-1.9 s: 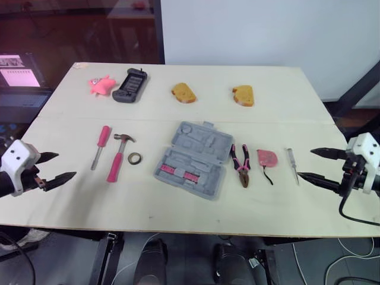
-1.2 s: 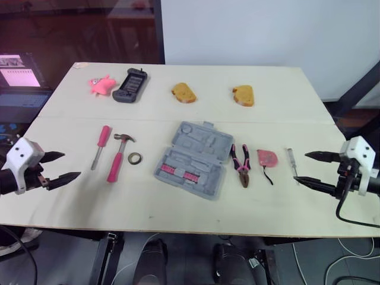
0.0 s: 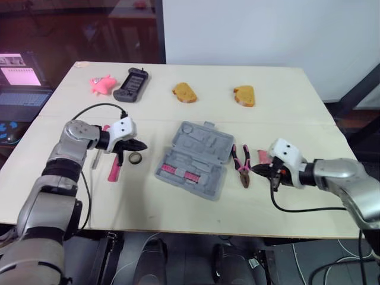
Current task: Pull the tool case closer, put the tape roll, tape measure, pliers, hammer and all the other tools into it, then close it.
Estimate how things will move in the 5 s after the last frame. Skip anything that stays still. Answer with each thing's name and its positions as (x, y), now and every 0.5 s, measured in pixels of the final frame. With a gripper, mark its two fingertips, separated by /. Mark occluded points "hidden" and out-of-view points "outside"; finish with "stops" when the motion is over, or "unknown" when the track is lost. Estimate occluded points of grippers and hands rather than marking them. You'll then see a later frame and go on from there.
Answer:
grey plastic tool case: (194, 161) (194, 161) (194, 161) (194, 161) (194, 163) (193, 165) (192, 167) (190, 173) (188, 181) (184, 190) (184, 198)
left gripper: (147, 147)/(147, 148) (157, 144)/(157, 145) (164, 147)/(164, 148) (168, 146)/(168, 147) (168, 149)/(168, 150) (167, 153)/(167, 154) (167, 157)/(167, 158) (164, 165)/(164, 166) (160, 174)/(160, 175) (155, 183)/(155, 185) (154, 191)/(154, 193)
right gripper: (251, 169)/(251, 170) (235, 166)/(235, 167) (226, 165)/(225, 166) (221, 163)/(221, 164) (219, 163)/(219, 165) (219, 164)/(219, 165) (218, 165)/(218, 166) (216, 170)/(216, 171) (214, 176)/(214, 177) (211, 184)/(211, 185) (212, 190)/(212, 192)

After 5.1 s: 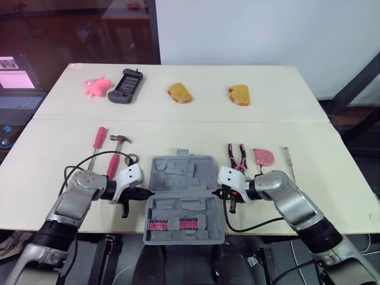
left gripper: (154, 193)/(154, 194) (154, 198)/(154, 199) (154, 198)/(154, 199) (145, 195)/(147, 198) (98, 181)/(108, 193) (61, 169)/(79, 186) (61, 162)/(80, 177) (79, 158)/(99, 173) (103, 154)/(121, 171) (127, 146)/(131, 164) (133, 155)/(135, 166)
right gripper: (212, 192)/(212, 193) (213, 197)/(213, 198) (214, 199)/(214, 201) (227, 199)/(226, 202) (264, 185)/(258, 198) (299, 175)/(288, 196) (311, 172)/(299, 193) (261, 154)/(255, 180) (228, 152)/(222, 183) (217, 156)/(211, 187) (218, 158)/(211, 189)

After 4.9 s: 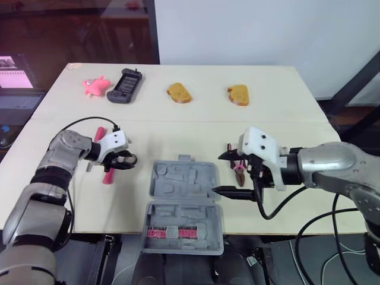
black tape roll: (133, 159) (133, 159) (139, 157) (153, 156) (161, 170) stops
left gripper: (132, 155)/(135, 166) (134, 157)/(136, 163) (141, 157)/(142, 160) (154, 158)/(154, 162) (162, 170)/(162, 174) (164, 168)/(164, 172) (162, 158)/(164, 166) (160, 148)/(163, 160) (163, 159)/(164, 165) (167, 165)/(168, 171) (153, 144)/(159, 155)
right gripper: (217, 158)/(211, 189) (220, 156)/(213, 188) (223, 156)/(216, 187) (227, 157)/(219, 187) (228, 156)/(220, 186) (229, 155)/(221, 185) (230, 151)/(221, 181) (230, 147)/(221, 177) (230, 147)/(220, 177) (230, 148)/(220, 178) (239, 140)/(226, 163)

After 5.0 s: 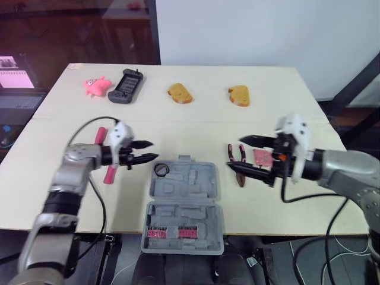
pink tape measure: (264, 158) (264, 158) (264, 158) (264, 158) (264, 158) (264, 158) (264, 158) (264, 158) (261, 163) (260, 188) (259, 204)
left gripper: (153, 144)/(159, 155) (52, 165)/(72, 177) (40, 173)/(62, 183) (127, 140)/(134, 164) (149, 141)/(154, 167) (163, 143)/(167, 171) (154, 145)/(160, 173) (154, 145)/(161, 173) (156, 146)/(163, 173) (163, 149)/(169, 176) (168, 154)/(173, 182)
right gripper: (239, 140)/(226, 163) (314, 175)/(296, 190) (321, 173)/(301, 188) (289, 168)/(270, 185) (283, 173)/(263, 183) (275, 172)/(258, 176) (264, 170)/(253, 176) (259, 170)/(256, 173) (260, 176)/(258, 178) (259, 203)/(256, 205) (256, 221)/(254, 222)

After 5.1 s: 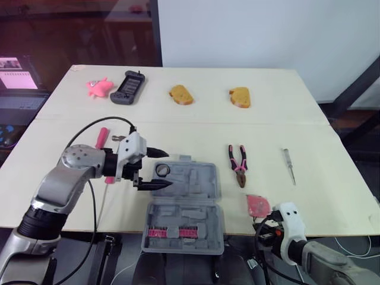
pink tape measure: (258, 206) (259, 207) (260, 207) (260, 206) (257, 200) (255, 193) (230, 179) (212, 170) (204, 172) stops
left gripper: (169, 156)/(173, 183) (165, 160)/(169, 188) (162, 165)/(164, 194) (158, 169)/(160, 198) (154, 168)/(157, 198) (150, 168)/(154, 197) (142, 171)/(149, 199) (138, 173)/(147, 201) (137, 178)/(146, 205) (137, 176)/(146, 204) (141, 170)/(150, 197)
right gripper: (255, 223)/(253, 225) (261, 213)/(259, 225) (266, 204)/(264, 225) (268, 195)/(267, 223) (260, 188)/(258, 213) (252, 181)/(248, 204) (228, 169)/(226, 189) (211, 161)/(208, 180) (202, 163)/(200, 181) (205, 157)/(202, 177) (202, 151)/(199, 173)

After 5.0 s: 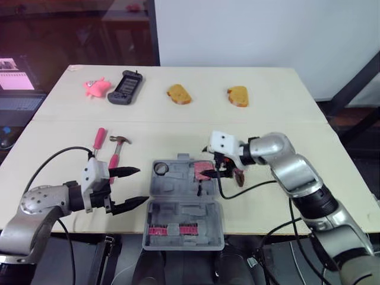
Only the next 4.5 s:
left gripper: (141, 170)/(150, 197) (141, 171)/(149, 198) (140, 171)/(149, 198) (139, 169)/(148, 196) (109, 167)/(122, 187) (54, 178)/(78, 187) (47, 176)/(72, 183) (103, 145)/(122, 162) (147, 148)/(153, 176) (160, 157)/(161, 187)
right gripper: (202, 151)/(199, 173) (206, 161)/(204, 174) (206, 166)/(204, 175) (206, 165)/(204, 175) (243, 163)/(234, 179) (313, 178)/(292, 191) (318, 169)/(295, 179) (269, 157)/(251, 174) (257, 168)/(237, 181) (247, 175)/(232, 183)

